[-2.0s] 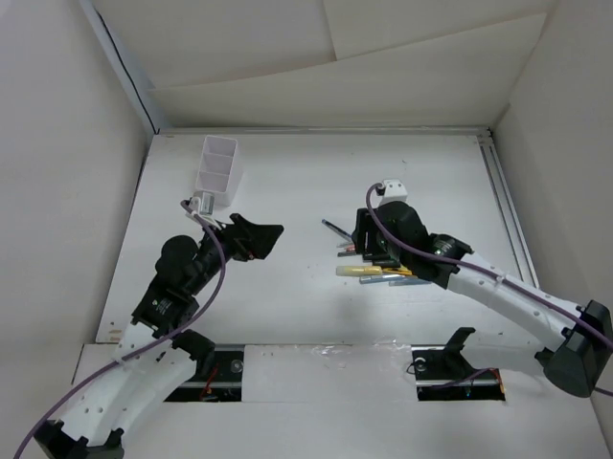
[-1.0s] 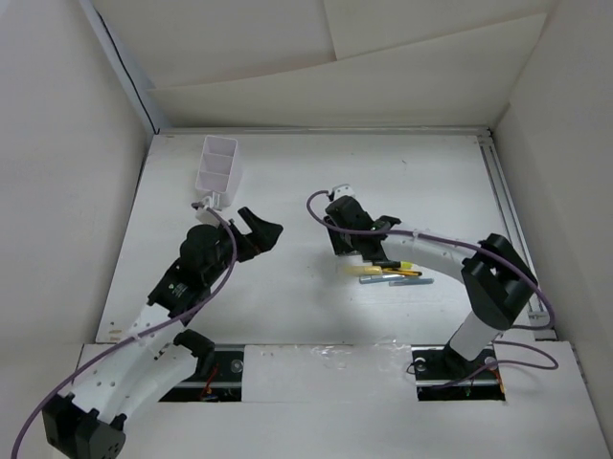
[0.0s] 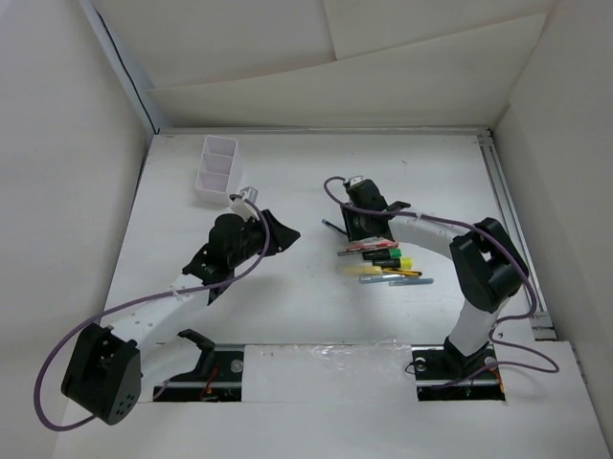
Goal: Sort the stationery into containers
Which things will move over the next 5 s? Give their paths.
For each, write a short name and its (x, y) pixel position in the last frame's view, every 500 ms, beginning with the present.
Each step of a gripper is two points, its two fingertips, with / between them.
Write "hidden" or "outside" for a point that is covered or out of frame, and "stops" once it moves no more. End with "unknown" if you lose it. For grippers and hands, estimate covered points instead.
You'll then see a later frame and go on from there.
dark blue pen: (340, 230) hidden hidden (332, 224) (314, 216) (310, 222) (308, 225) (290, 213) (230, 151) hidden hidden
left gripper: (267, 211)/(300, 234) (271, 210)/(302, 235) (274, 207)/(301, 234) (273, 201)/(302, 227) (270, 182)/(305, 205) (267, 176)/(301, 198) (295, 201)/(302, 207) (284, 193)/(286, 197) (222, 138)/(225, 141) (202, 130)/(206, 132) (204, 135)/(208, 137)
right gripper: (346, 229)/(350, 240) (348, 235)/(351, 239) (344, 236)/(346, 240) (336, 233)/(339, 237) (317, 222)/(319, 227) (313, 227)/(315, 232) (310, 228)/(313, 233) (305, 230)/(322, 243) (315, 227)/(330, 242) stops

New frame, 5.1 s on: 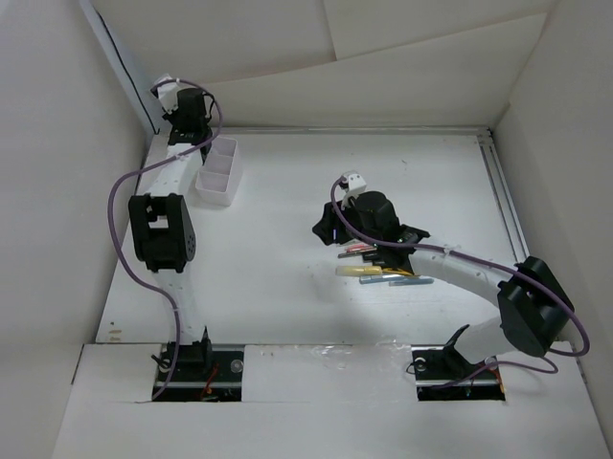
grey pen: hidden hidden hidden (370, 233) (369, 233) (368, 231) (365, 226) (363, 220) (367, 216) (355, 210) (343, 206)
left gripper: (205, 136)/(209, 138) (213, 140)/(216, 141) (215, 145)/(222, 145) (226, 144)/(238, 138) (298, 210)/(313, 224) (297, 226)/(322, 249) (304, 227)/(328, 253) (307, 224)/(328, 250) (308, 218)/(327, 244) (315, 210)/(332, 237) (320, 203)/(337, 230)
right gripper: (312, 229)/(327, 245) (312, 229)/(327, 245) (316, 224)/(332, 241) (332, 220)/(345, 237) (364, 229)/(371, 242) (375, 226)/(386, 236) (372, 220)/(378, 227) (369, 213)/(372, 217) (366, 208)/(370, 212) (354, 201)/(357, 205) (341, 196)/(344, 200)

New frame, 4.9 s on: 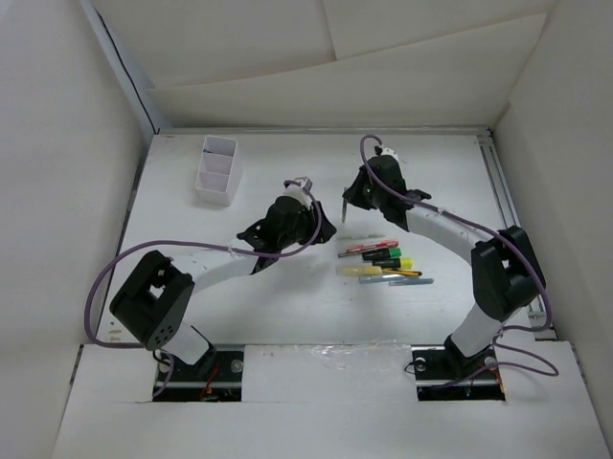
grey pen: (345, 205) (331, 211) (333, 215) (332, 216) (342, 223) (343, 231) (341, 238) (339, 240) (308, 207) (271, 157) hidden
left gripper: (320, 204)/(336, 230) (322, 202)/(339, 229) (323, 202)/(340, 229) (325, 203)/(343, 229) (318, 198)/(342, 226) (314, 191)/(340, 221) (313, 187)/(338, 216) (327, 207)/(337, 218) (301, 186)/(304, 190) (249, 139)/(251, 143) (220, 136)/(224, 138)
right gripper: (343, 195)/(347, 199) (330, 200)/(332, 204) (330, 204)/(333, 207) (330, 205)/(333, 209) (338, 209)/(341, 213) (336, 217)/(339, 220) (332, 224)/(335, 228) (330, 225)/(334, 230) (337, 216)/(350, 232) (346, 212)/(359, 232) (344, 218)/(357, 236)

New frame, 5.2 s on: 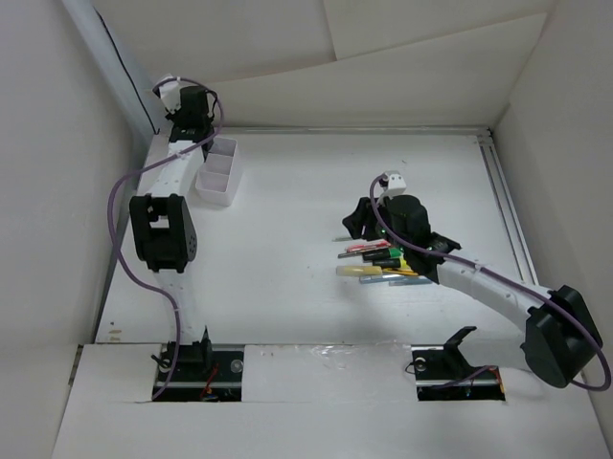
pale green pen: (357, 237) (357, 237) (357, 237) (357, 237) (357, 237) (357, 238) (359, 239) (356, 231) (348, 220) (345, 218) (346, 234)
pink pen: (366, 245) (366, 245) (366, 245) (366, 245) (366, 245) (366, 245) (371, 244) (375, 239) (375, 233) stops
left gripper: (208, 134)/(212, 136) (215, 151)/(222, 151) (247, 141)/(257, 150) (283, 178)/(297, 194) (300, 202)/(322, 224) (303, 204)/(329, 229) (303, 205)/(329, 230) (306, 204)/(331, 230) (313, 203)/(335, 231) (321, 206)/(342, 234) (313, 188)/(341, 217)
right gripper: (343, 221)/(355, 238) (341, 221)/(353, 238) (362, 223)/(369, 238) (372, 230)/(374, 242) (367, 232)/(373, 241) (364, 231)/(371, 237) (363, 226)/(367, 231) (357, 215)/(361, 220) (350, 202)/(353, 206) (344, 201)/(347, 205) (341, 217)/(344, 220)

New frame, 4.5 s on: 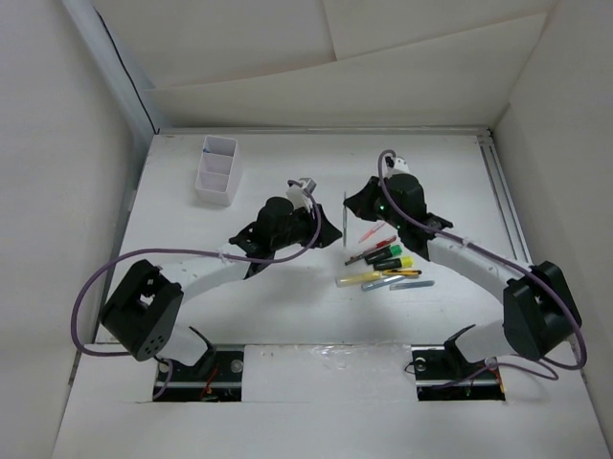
pale green pen: (345, 219) (346, 234) (342, 235) (338, 236) (315, 208) (256, 142) (217, 123) hidden hidden (208, 149) (208, 149)
left gripper: (321, 206)/(342, 234) (313, 187)/(341, 216) (320, 194)/(339, 213) (327, 200)/(336, 210) (306, 178)/(310, 183) (243, 123)/(246, 127) (206, 111)/(210, 114) (204, 128)/(208, 131) (223, 124)/(234, 130) (252, 104)/(276, 118) (273, 138)/(300, 157)
right gripper: (344, 202)/(347, 206) (341, 217)/(344, 221) (339, 219)/(348, 228) (337, 222)/(352, 236) (340, 215)/(356, 234) (348, 209)/(360, 228) (349, 211)/(360, 231) (348, 212)/(359, 232) (359, 215)/(370, 231) (379, 219)/(389, 229) (379, 222)/(386, 229)

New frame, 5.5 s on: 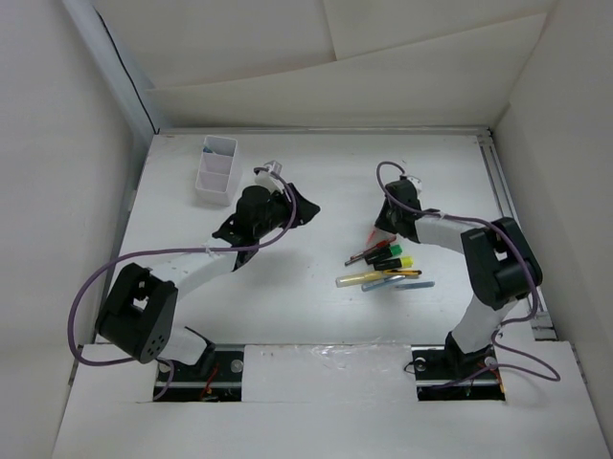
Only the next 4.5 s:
pink pen: (374, 232) (369, 229) (364, 224) (360, 219) (363, 218) (352, 216) (332, 218) (321, 226) (316, 228) (293, 187)
left gripper: (292, 185)/(320, 208) (294, 186)/(322, 213) (295, 187)/(323, 217) (295, 188)/(323, 217) (296, 188)/(323, 218) (297, 187)/(324, 217) (299, 188)/(323, 215) (306, 194)/(320, 210) (314, 200)/(317, 204) (286, 161)/(288, 165)
right gripper: (374, 225)/(378, 229) (361, 212)/(367, 220) (352, 206)/(358, 217) (360, 221)/(362, 229) (363, 227)/(366, 232) (350, 225)/(354, 230) (332, 224)/(335, 229) (321, 231)/(327, 239) (316, 236)/(328, 249) (324, 228)/(337, 244)

